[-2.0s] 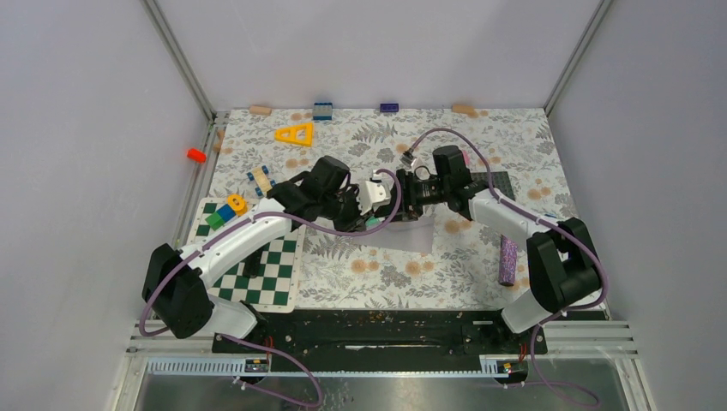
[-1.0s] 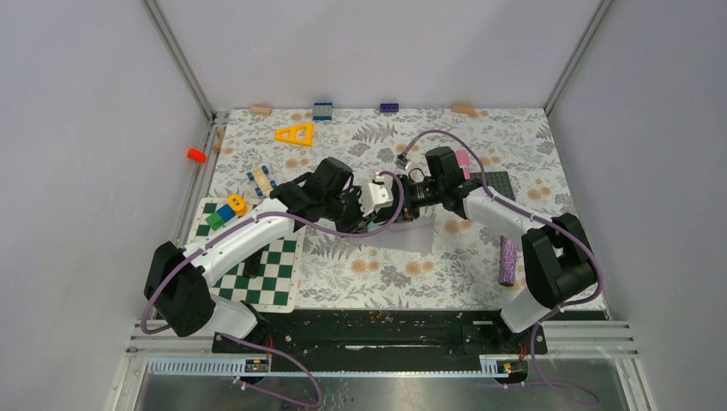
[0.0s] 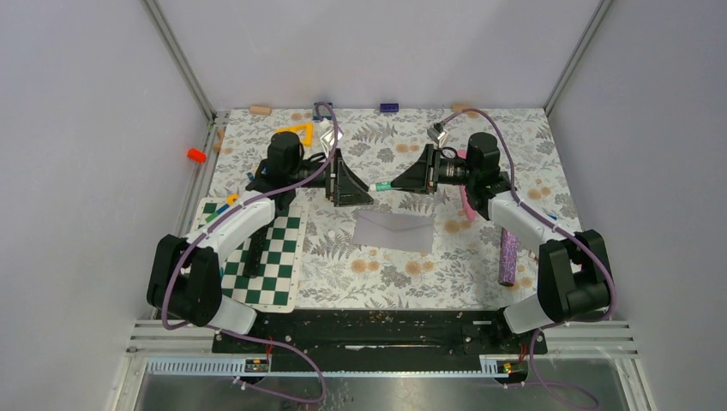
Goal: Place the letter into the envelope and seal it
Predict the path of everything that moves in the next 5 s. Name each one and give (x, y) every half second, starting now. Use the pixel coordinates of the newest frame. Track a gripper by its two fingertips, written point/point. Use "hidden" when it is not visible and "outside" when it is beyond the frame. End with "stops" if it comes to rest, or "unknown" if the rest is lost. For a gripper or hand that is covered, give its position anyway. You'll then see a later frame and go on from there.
green and white glue stick: (383, 186) (379, 193) (378, 196) (378, 199) (379, 201) (382, 203) (382, 205) (382, 205) (382, 206) (382, 206) (385, 212)
robot's left gripper: (369, 189)/(374, 200) (374, 191)/(379, 201) (377, 196)/(380, 203) (377, 200)/(379, 206) (377, 202)/(378, 205) (376, 203)/(377, 206) (375, 207)/(377, 210) (375, 207)/(377, 211) (375, 207)/(377, 211) (376, 207)/(378, 211) (381, 215)/(382, 217)
robot's right gripper: (391, 184)/(392, 185) (385, 190)/(386, 192) (383, 194)/(384, 196) (383, 196)/(384, 197) (382, 196)/(384, 201) (388, 193)/(391, 199) (392, 194)/(394, 200) (388, 196)/(390, 201) (389, 202)/(390, 206) (389, 203)/(390, 205) (393, 207)/(393, 207)

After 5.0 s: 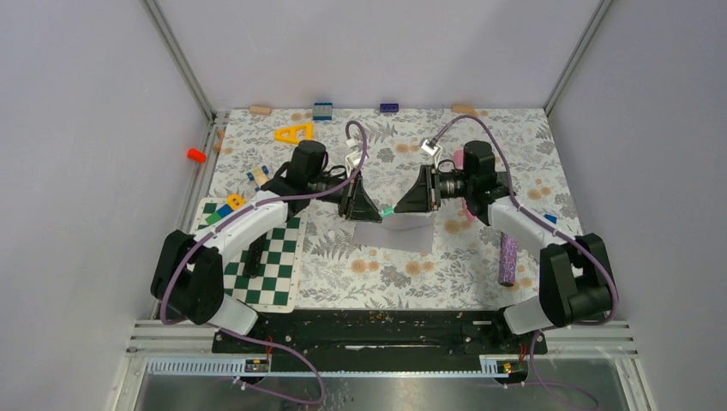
green and white glue stick: (385, 212) (388, 215) (385, 210) (385, 218) (385, 218) (385, 218) (387, 224) (390, 229) (389, 227) (387, 223) (385, 218)
robot's left gripper: (381, 215)/(382, 218) (383, 218)/(384, 220) (378, 212)/(379, 217) (377, 218)/(378, 224) (377, 218)/(378, 224) (377, 218)/(378, 224) (381, 223)/(381, 227) (385, 233)/(385, 236) (378, 223)/(379, 227) (376, 215)/(377, 221) (376, 217)/(378, 223)
robot's right gripper: (394, 210)/(394, 208) (403, 234)/(403, 217) (405, 220)/(406, 216) (400, 208)/(401, 213) (392, 214)/(393, 219) (390, 215)/(391, 217) (395, 224)/(395, 223) (405, 240)/(406, 227) (411, 226)/(421, 208) (398, 216)/(402, 223) (395, 200)/(395, 207)

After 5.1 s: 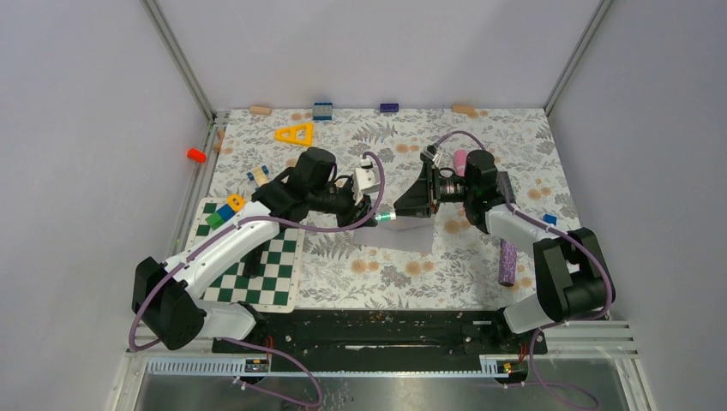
robot's left gripper: (376, 217)/(378, 223) (376, 217)/(378, 223) (377, 218)/(379, 224) (381, 226)/(382, 231) (385, 239)/(385, 242) (379, 217)/(381, 222) (380, 214)/(382, 220) (379, 223)/(381, 229) (380, 226)/(381, 232) stops
robot's right gripper: (393, 205)/(394, 212) (391, 219)/(393, 224) (390, 214)/(391, 217) (394, 223)/(395, 223) (400, 241)/(401, 228) (397, 216)/(403, 218) (395, 210)/(398, 218) (396, 212)/(399, 219) (397, 221)/(402, 226) (395, 221)/(399, 226) (393, 226)/(395, 228)

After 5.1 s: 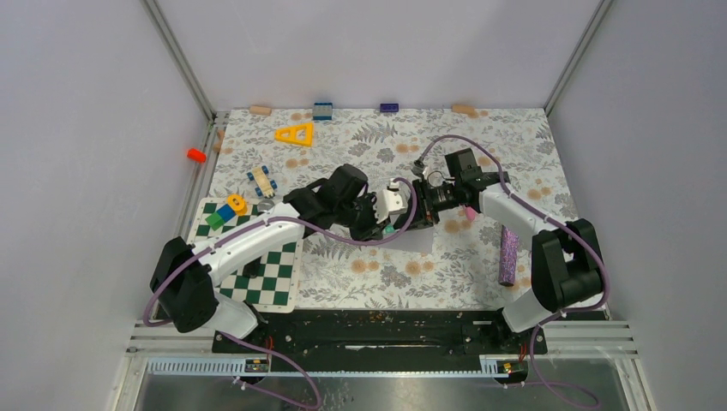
green and white glue stick: (389, 229) (392, 239) (392, 236) (390, 227) (390, 224) (391, 225) (395, 236) (396, 245) (395, 238) (396, 236) (399, 230)
robot's left gripper: (381, 231)/(382, 237) (389, 245)/(389, 249) (385, 238)/(386, 242) (385, 232)/(386, 237) (384, 227)/(386, 233) (384, 227)/(386, 233) (392, 238)/(392, 243) (390, 247)/(390, 251) (392, 240)/(392, 244) (392, 240)/(392, 244) (363, 204)/(369, 224)
robot's right gripper: (394, 227)/(396, 229) (403, 243)/(404, 238) (399, 234)/(404, 227) (394, 223)/(400, 229) (396, 223)/(399, 228) (398, 222)/(399, 225) (406, 233)/(407, 231) stops

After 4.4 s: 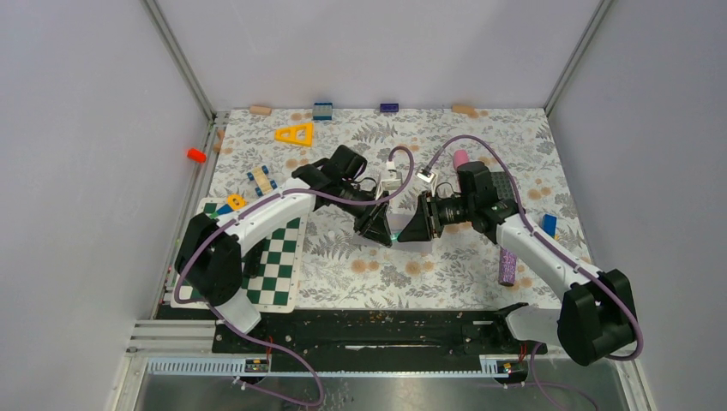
green and white glue stick: (395, 237) (399, 231) (405, 223) (412, 216) (416, 213) (416, 213) (414, 211) (410, 179) (406, 179) (401, 180) (399, 181)
small white glue cap: (331, 235) (331, 235) hidden hidden hidden hidden hidden hidden hidden (378, 174) (381, 177)
robot's left gripper: (392, 240)/(392, 244) (371, 210)/(375, 229) (328, 212)/(341, 236) (328, 225)/(337, 246) (329, 231)/(335, 244) (332, 233)/(335, 239) (334, 227)/(337, 231) (356, 163)/(359, 165) (369, 168)/(370, 169) (374, 169)/(375, 170) (379, 174)/(379, 175)
robot's right gripper: (397, 239)/(400, 236) (399, 237)/(401, 235) (411, 224)/(413, 222) (421, 215)/(424, 214) (423, 214)/(425, 213) (423, 214)/(425, 213) (423, 212)/(424, 211) (419, 181)/(419, 180) (415, 177)/(414, 179) (408, 181)/(408, 182) (407, 182)/(406, 183)

